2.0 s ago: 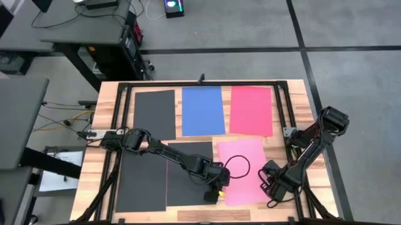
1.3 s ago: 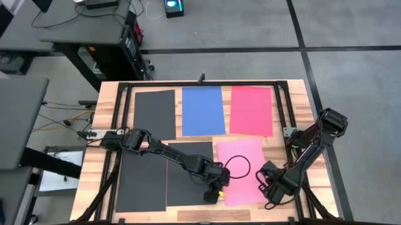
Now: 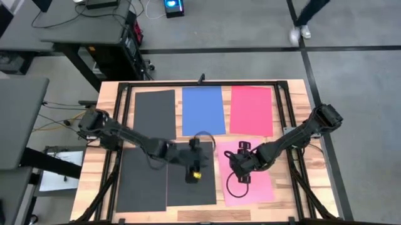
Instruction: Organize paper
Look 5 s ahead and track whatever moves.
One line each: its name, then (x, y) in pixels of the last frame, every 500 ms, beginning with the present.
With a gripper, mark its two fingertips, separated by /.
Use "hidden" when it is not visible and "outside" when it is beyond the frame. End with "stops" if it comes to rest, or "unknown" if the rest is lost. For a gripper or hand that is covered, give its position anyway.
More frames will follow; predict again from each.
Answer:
pink paper sheet: (244, 171) (244, 171) (244, 171) (245, 171) (249, 171) (252, 171) (254, 172) stops
robot's left gripper: (209, 158)/(208, 163) (214, 137)/(214, 141) (211, 138)/(210, 142) (211, 138)/(210, 142) (211, 138)/(210, 142) (211, 138)/(210, 142) (211, 138)/(210, 142) (190, 134)/(191, 138) (177, 132)/(178, 136) stops
robot's right gripper: (235, 170)/(235, 161) (240, 169)/(239, 160) (237, 164)/(235, 156) (240, 165)/(238, 157) (248, 165)/(247, 156) (248, 166)/(247, 157) (247, 164)/(246, 155) (223, 161)/(222, 152) (197, 160)/(196, 152) (205, 163)/(203, 156) (204, 164)/(202, 156)

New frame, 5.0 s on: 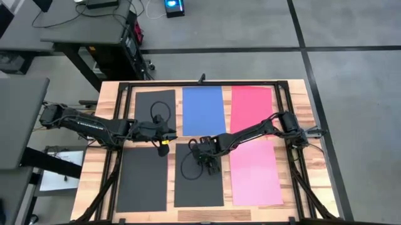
robot's left gripper: (177, 132)/(178, 136) (168, 136)/(169, 140) (165, 133)/(166, 140) (161, 131)/(162, 141) (159, 132)/(159, 142) (158, 129)/(159, 139) (158, 126)/(159, 137) (156, 126)/(157, 136) (155, 120)/(157, 130) (156, 117)/(158, 127) (157, 114)/(159, 124)
robot's right gripper: (204, 164)/(202, 156) (194, 159)/(192, 151) (192, 157)/(190, 149) (192, 157)/(190, 149) (191, 157)/(190, 149) (191, 157)/(189, 149) (191, 157)/(189, 149) (191, 157)/(189, 149) (190, 157)/(189, 149) (190, 154)/(188, 147) (187, 152)/(186, 144)

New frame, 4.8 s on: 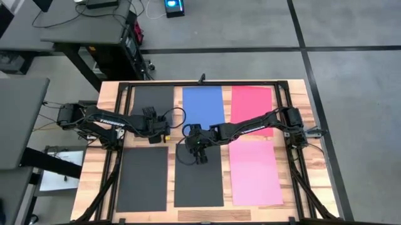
robot's right gripper: (188, 152)/(187, 144) (187, 152)/(186, 144) (187, 152)/(186, 144) (187, 152)/(186, 144) (187, 152)/(186, 144) (187, 152)/(186, 144) (178, 143)/(177, 135) (172, 126)/(171, 119) (169, 122)/(170, 115) (167, 122)/(167, 115) (167, 120)/(167, 117)

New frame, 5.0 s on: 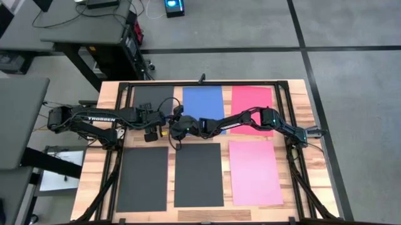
robot's right gripper: (167, 120)/(167, 117) (167, 119)/(167, 118) (167, 121)/(167, 121) (169, 128)/(169, 128) (169, 127)/(169, 127) (170, 120)/(171, 116) (170, 122)/(170, 117) (169, 119)/(169, 114) stops

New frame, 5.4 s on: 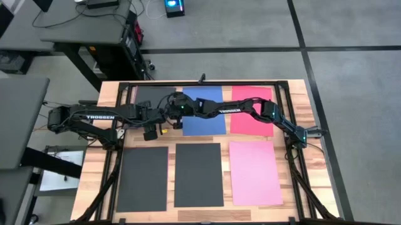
robot's right gripper: (166, 113)/(166, 109) (165, 118)/(164, 114) (163, 117)/(163, 114) (163, 115)/(163, 115) (163, 114)/(163, 114) (163, 114)/(163, 114) (163, 115)/(163, 115) (167, 123)/(166, 117) (165, 117)/(166, 108) (163, 120)/(163, 111) (160, 112)/(160, 112)

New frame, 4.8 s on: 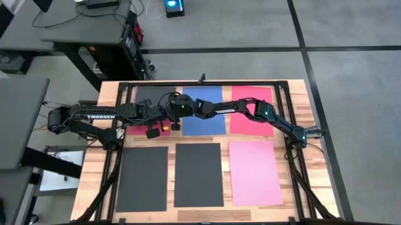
black paper sheet: (153, 103) (151, 103) (142, 105) (142, 114) (157, 129) (165, 162) (180, 180) (177, 178) (180, 174) stops
robot's left gripper: (155, 118)/(155, 118) (154, 115)/(154, 115) (151, 111)/(151, 111) (151, 104)/(151, 104) (146, 100)/(146, 100) (153, 123)/(153, 123) (147, 155)/(147, 155) (145, 168)/(145, 168) (148, 165)/(148, 170) (162, 165)/(161, 174) (176, 162)/(174, 171)
robot's right gripper: (161, 115)/(161, 112) (157, 110)/(157, 110) (152, 111)/(152, 111) (156, 108)/(156, 108) (165, 126)/(165, 126) (180, 156)/(180, 156) (195, 172)/(195, 172) (192, 177)/(192, 177) (196, 173)/(196, 173) (192, 168)/(192, 168) (194, 173)/(194, 173)

